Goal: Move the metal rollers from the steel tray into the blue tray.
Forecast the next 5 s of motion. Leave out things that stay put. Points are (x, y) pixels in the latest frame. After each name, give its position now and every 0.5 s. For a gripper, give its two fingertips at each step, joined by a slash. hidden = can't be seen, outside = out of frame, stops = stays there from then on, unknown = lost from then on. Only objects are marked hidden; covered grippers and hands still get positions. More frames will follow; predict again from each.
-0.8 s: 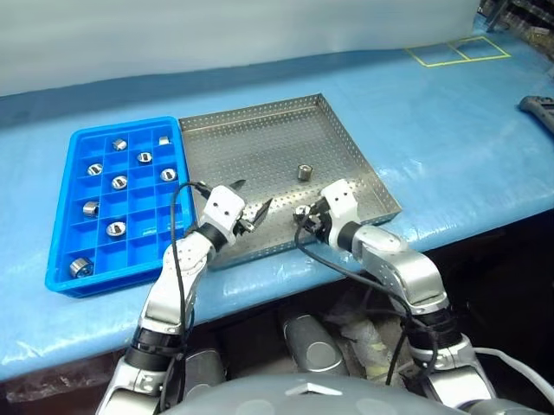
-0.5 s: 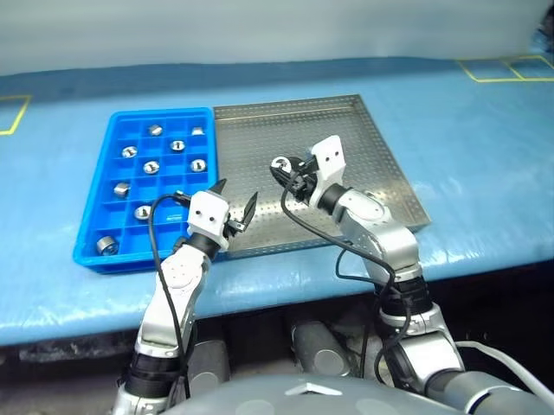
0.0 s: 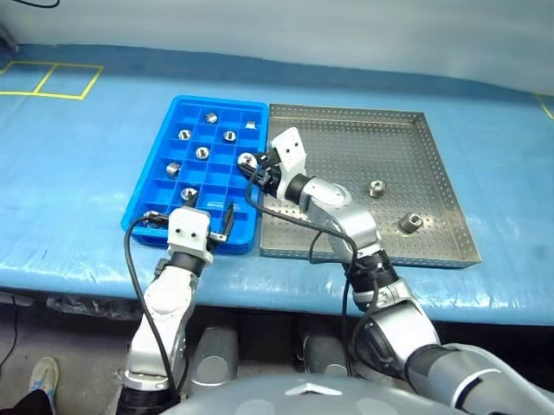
metal roller: (247, 162) (242, 162) (242, 168) (242, 174) (199, 181) (183, 184) (182, 185) (214, 178) (237, 173) hidden (236, 174)
metal roller: (411, 223) (429, 235) (433, 237) (436, 239) hidden (375, 201) (364, 185) (289, 185) (237, 197) (239, 211) (220, 220)
metal roller: (377, 188) (398, 196) (404, 200) (410, 204) hidden (345, 176) (345, 176) (377, 189) (412, 205) (427, 213) (404, 200)
left gripper: (198, 191)/(232, 201) (185, 202)/(221, 207) (197, 193)/(232, 201) (209, 184)/(243, 195) (252, 178)/(280, 196) (262, 180)/(289, 200) (254, 181)/(282, 199) (221, 197)/(253, 209) (196, 207)/(231, 215) (201, 201)/(237, 209) (233, 191)/(266, 206)
right gripper: (238, 165)/(254, 156) (235, 166)/(250, 156) (245, 161)/(267, 149) (255, 156)/(285, 142) (328, 165)/(356, 159) (353, 192)/(379, 180) (350, 183)/(370, 172) (276, 187)/(294, 175) (226, 202)/(243, 187) (244, 195)/(266, 181) (299, 165)/(325, 154)

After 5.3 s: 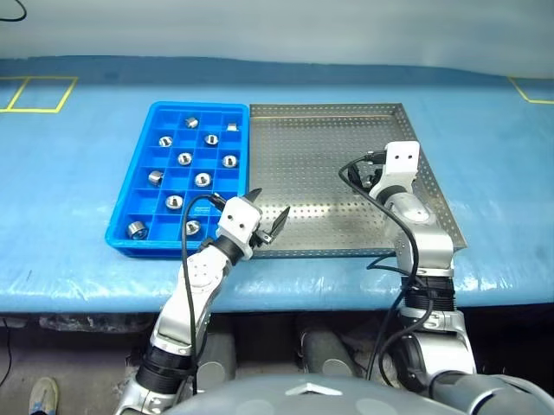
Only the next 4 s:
metal roller: (203, 180) (193, 182) (200, 180) (211, 178) (232, 173) (230, 174) (216, 176) (188, 184) (179, 188)
metal roller: (192, 227) (183, 231) (189, 229) (198, 225) (217, 221) (216, 223) (203, 228) (180, 238) (173, 241)
metal roller: (369, 182) (357, 178) (319, 167) (275, 161) (247, 180) (248, 188) hidden (208, 210) (201, 213)
left gripper: (261, 188)/(290, 206) (264, 188)/(293, 207) (251, 192)/(280, 209) (235, 198)/(266, 212) (221, 204)/(253, 216) (228, 199)/(260, 212) (250, 186)/(280, 202) (254, 178)/(283, 198) (254, 175)/(286, 197)
right gripper: (350, 163)/(372, 156) (335, 180)/(359, 168) (308, 172)/(327, 162) (269, 170)/(285, 161) (244, 190)/(258, 177) (255, 191)/(273, 175) (280, 179)/(308, 164) (316, 192)/(350, 180) (317, 185)/(352, 174)

